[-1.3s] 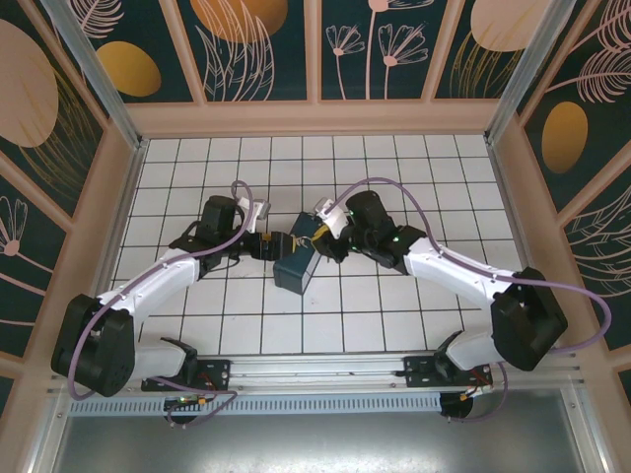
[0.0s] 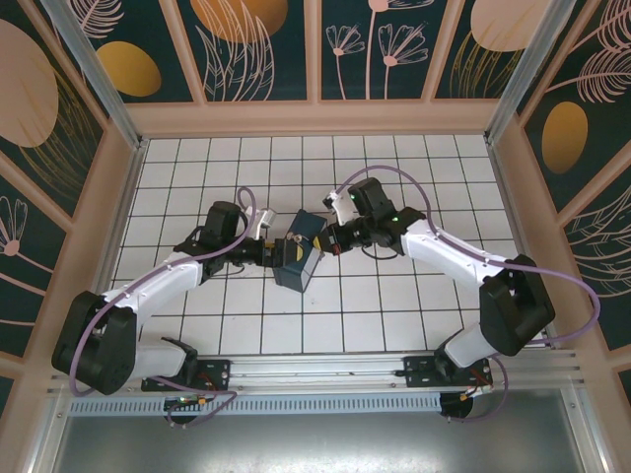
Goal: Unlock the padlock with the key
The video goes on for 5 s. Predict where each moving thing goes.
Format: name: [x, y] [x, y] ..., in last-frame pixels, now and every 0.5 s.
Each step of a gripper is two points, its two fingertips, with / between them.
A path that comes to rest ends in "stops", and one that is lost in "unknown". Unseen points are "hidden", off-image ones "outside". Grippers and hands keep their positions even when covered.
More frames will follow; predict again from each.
dark blue tin box with Starry Night lid: [300, 251] [307, 250] [315, 249] [321, 245] [329, 242] [333, 239] [334, 235] [332, 229] [329, 226] stops
small padlock: [309, 241] [314, 241] [318, 240] [327, 236] [335, 231] [341, 228] [342, 225] [339, 217] [331, 209] [379, 214] [402, 230]
keys on a ring: [321, 253] [326, 255] [330, 257] [335, 254] hidden hidden hidden hidden hidden hidden hidden
robot's left gripper: [282, 251]/[301, 253] [283, 246]/[303, 244] [297, 249]/[315, 245] [297, 243]/[317, 239] [290, 241]/[315, 241] [296, 245]/[321, 246] [300, 244]/[324, 245] [303, 246]/[326, 247] [301, 253]/[323, 253] [275, 210]/[301, 207] [274, 199]/[301, 195]
robot's right gripper: [317, 243]/[318, 243] [323, 246]/[323, 246] [324, 246]/[325, 247] [329, 240]/[330, 240] [335, 235]/[335, 235] [338, 232]/[338, 233] [347, 231]/[347, 232] [339, 228]/[340, 228] [335, 215]/[335, 215] [378, 199]/[379, 200] [396, 246]/[402, 252]

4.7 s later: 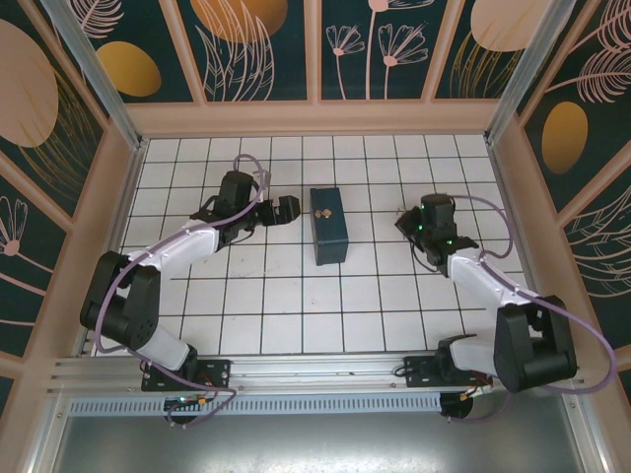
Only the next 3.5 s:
dark blue tin box with Starry Night lid: [328, 226] [328, 226] [325, 224] [305, 214] [311, 220] [321, 225] stops
small padlock: [403, 218] [401, 238] hidden hidden [399, 237] [403, 243] stops
robot's left gripper: [270, 209]/[297, 206] [279, 201]/[305, 197] [310, 210]/[329, 203] [300, 200]/[319, 192] [304, 202]/[326, 196] [238, 188]/[268, 183] [171, 223]/[206, 217] [168, 218]/[203, 212]
robot's right gripper: [403, 219]/[403, 219] [390, 231]/[398, 237] [343, 237]/[343, 237] [311, 222]/[312, 222] [341, 219]/[344, 220] [375, 218]/[399, 226] [430, 203]/[463, 214] [428, 219]/[460, 225]

